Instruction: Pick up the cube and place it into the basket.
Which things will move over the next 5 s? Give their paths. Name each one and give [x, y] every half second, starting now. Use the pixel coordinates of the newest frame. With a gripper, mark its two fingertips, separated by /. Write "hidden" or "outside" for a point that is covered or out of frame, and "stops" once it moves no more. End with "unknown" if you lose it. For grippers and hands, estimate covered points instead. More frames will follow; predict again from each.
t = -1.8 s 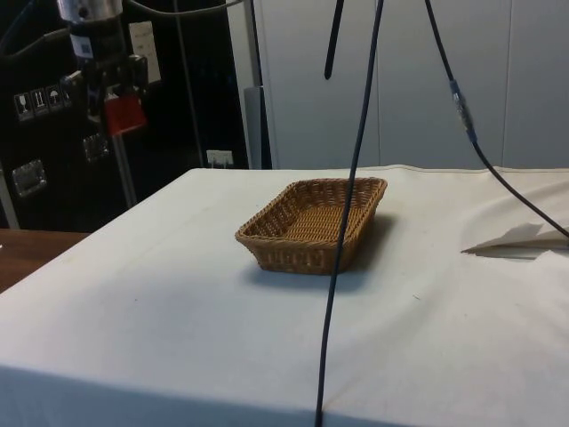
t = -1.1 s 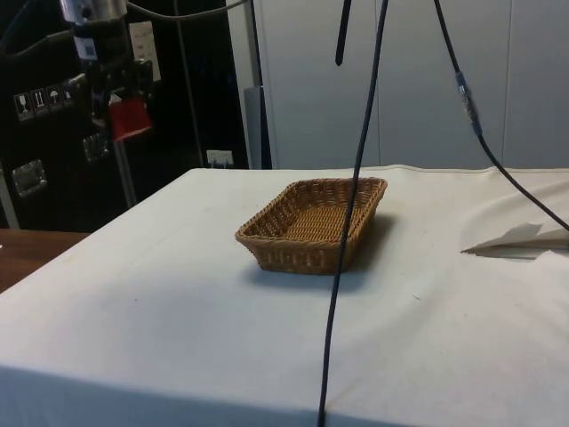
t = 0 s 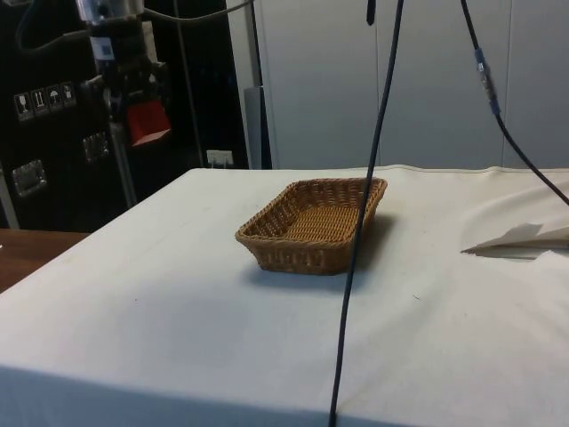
red cube: [148, 124] [156, 127] [167, 124] [180, 123] [195, 129] [211, 138] [213, 141] [226, 147] [236, 157] [260, 166] [280, 171]
robot gripper: [125, 142]/[164, 126] [133, 146]/[172, 130] [144, 144]/[182, 127] [157, 143]/[195, 125] [172, 151]/[207, 132] [188, 161]/[222, 140] [191, 163]/[224, 141] [205, 169]/[236, 148] [216, 180]/[245, 157] [241, 188]/[266, 165] [261, 192]/[284, 170]

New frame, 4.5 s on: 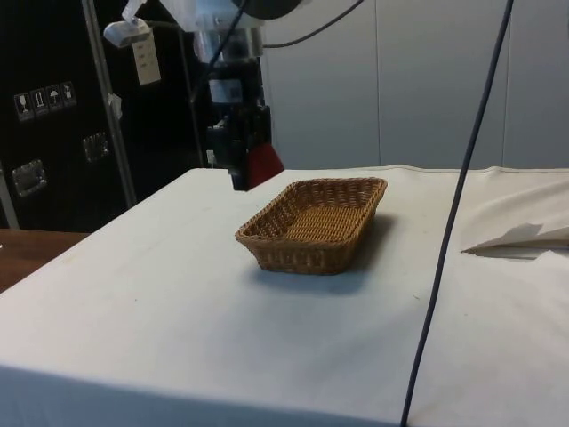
red cube: [260, 166] [280, 171] [300, 175] [319, 180] [323, 191] [325, 202] [327, 208] [334, 216] [338, 221] stops
robot gripper: [241, 188]/[266, 165] [261, 192]/[284, 170] [282, 197]/[302, 174] [302, 201]/[320, 179] [307, 212]/[324, 188] [311, 223]/[327, 199] [313, 229]/[328, 205] [310, 231]/[327, 207] [306, 221]/[325, 198] [304, 203]/[323, 182] [307, 182]/[324, 164]

